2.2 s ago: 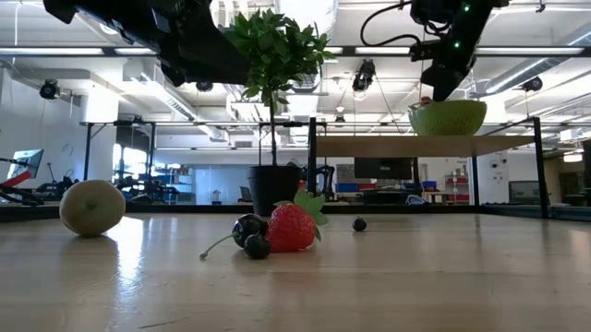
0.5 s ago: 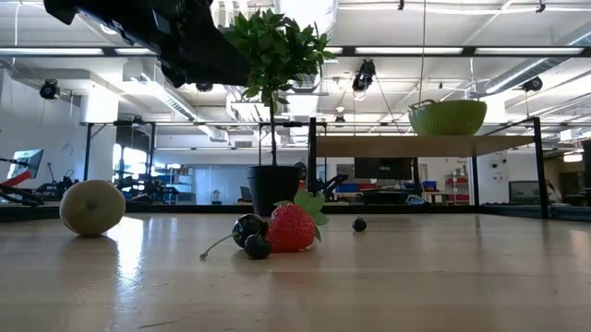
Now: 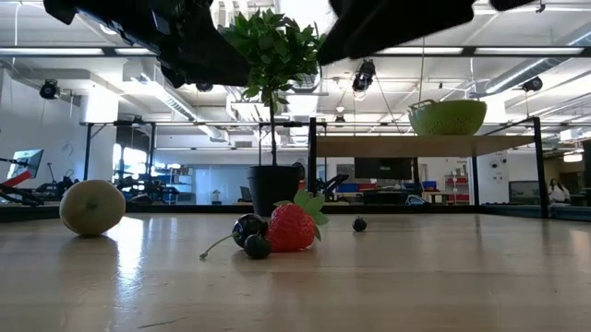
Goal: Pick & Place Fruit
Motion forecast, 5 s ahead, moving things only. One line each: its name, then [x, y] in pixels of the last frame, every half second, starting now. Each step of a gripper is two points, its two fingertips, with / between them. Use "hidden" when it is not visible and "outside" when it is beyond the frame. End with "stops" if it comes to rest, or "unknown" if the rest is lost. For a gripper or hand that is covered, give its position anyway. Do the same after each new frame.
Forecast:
red strawberry: [294, 225] [294, 225] [294, 225] [295, 226] [318, 191] [357, 132] [395, 84] [432, 55] [446, 85] hidden hidden
robot's right gripper: [349, 51]/[322, 58] [323, 152]/[289, 143] [303, 261]/[268, 223] [310, 259]/[289, 240] [330, 241]/[313, 229] [362, 147]/[348, 144] [400, 87]/[395, 85] [431, 60]/[433, 59] [448, 88]/[450, 88] [456, 107]/[459, 106] [460, 90]/[465, 89]

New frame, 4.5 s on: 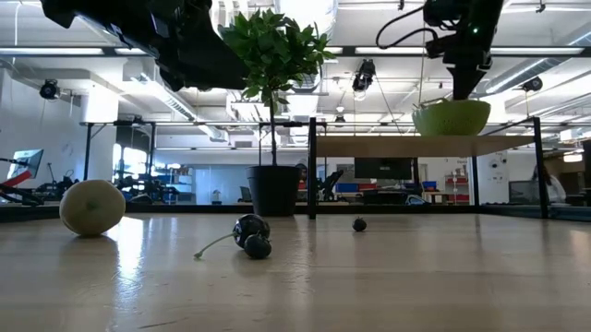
robot's right gripper: [456, 107]/[459, 106] [460, 90]/[465, 89] [439, 30]/[438, 42] outside outside [389, 39]/[376, 53] [379, 114]/[369, 122] [360, 164]/[351, 166] [368, 185]/[361, 186] [367, 187]/[357, 186] [365, 202]/[352, 200]

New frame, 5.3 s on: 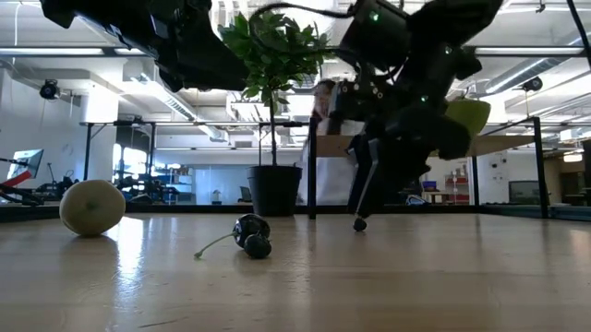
robot's right gripper: [359, 214]/[350, 211] [359, 234]/[351, 230] [358, 236]/[353, 233] [360, 235]/[359, 234] [365, 142]/[364, 143] [382, 48]/[382, 49] [413, 77]/[414, 78] [434, 97]/[435, 98] [440, 102]/[442, 102] [434, 98]/[443, 98] [397, 65]/[402, 71]

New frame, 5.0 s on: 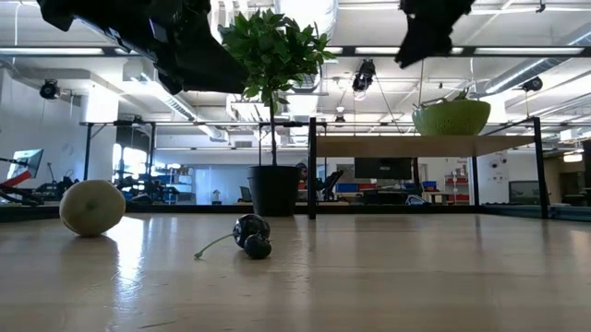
dark cherry with stem: [250, 231] [250, 231] [250, 231] [250, 231] [250, 231] [250, 231] [250, 231] [252, 231] [261, 228] [280, 149] [324, 85]
robot's left gripper: [241, 82]/[245, 71] [241, 82]/[245, 71] [242, 81]/[246, 70] [246, 71]/[242, 57] [256, 89]/[252, 71] [218, 183]/[224, 173] [208, 228]/[221, 223] [217, 244]/[230, 245] [228, 242]/[230, 242] [240, 176]/[240, 176] [308, 87]/[308, 87]
robot's right gripper: [397, 65]/[402, 71] [386, 35]/[386, 40] [401, 29]/[400, 31] [432, 69]/[432, 69] [431, 76]/[431, 76] [430, 76]/[430, 76] [430, 75]/[429, 75] [429, 75]/[429, 75] [429, 75]/[429, 75] [411, 40]/[411, 40] [410, 35]/[402, 39]

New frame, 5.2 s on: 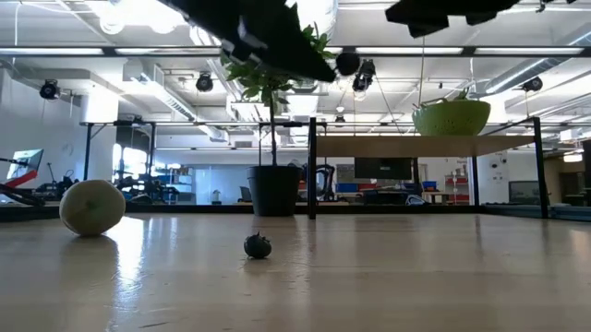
dark cherry with stem: [347, 64] [377, 8] [380, 5] [381, 5] [381, 5] hidden hidden hidden hidden hidden hidden
robot's left gripper: [323, 74]/[323, 74] [350, 17]/[350, 17] [358, 16]/[358, 16] [358, 15]/[358, 15] [359, 14]/[361, 13] [327, 27]/[340, 25] [318, 42]/[331, 41] [316, 50]/[329, 49] [314, 55]/[328, 55] stops
robot's right gripper: [406, 11]/[389, 19] [390, 8]/[370, 17] [377, 3]/[366, 10] [373, 6]/[368, 10] [373, 6]/[368, 9] [386, 35]/[385, 34] [412, 62]/[417, 61] [431, 89]/[436, 89] [426, 101]/[431, 100] [428, 113]/[437, 112] [416, 84]/[425, 86]

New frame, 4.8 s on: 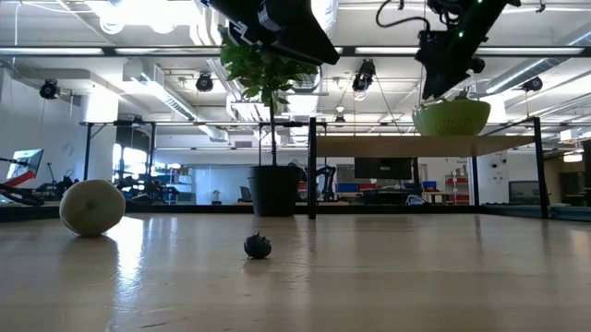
blueberry: [258, 246] [258, 246] [258, 246] [258, 246] [258, 246] [271, 246] [300, 243] [309, 242] stops
robot's left gripper: [314, 55]/[328, 55] [319, 66]/[327, 62] [271, 103]/[266, 94] [221, 173]/[208, 174] [216, 254]/[208, 264] [238, 244]/[236, 246] [293, 215]/[293, 216] [231, 200]/[229, 202] [229, 162]/[227, 167] [225, 119]/[227, 131] [211, 64]/[215, 57]
robot's right gripper: [424, 101]/[434, 100] [419, 66]/[423, 71] [412, 64]/[411, 69] [405, 71]/[403, 74] [404, 72]/[403, 73] [405, 71]/[403, 74] [405, 71]/[403, 74] [404, 65]/[402, 69] [384, 73]/[382, 75] [378, 75]/[370, 80] [343, 103]/[327, 113]

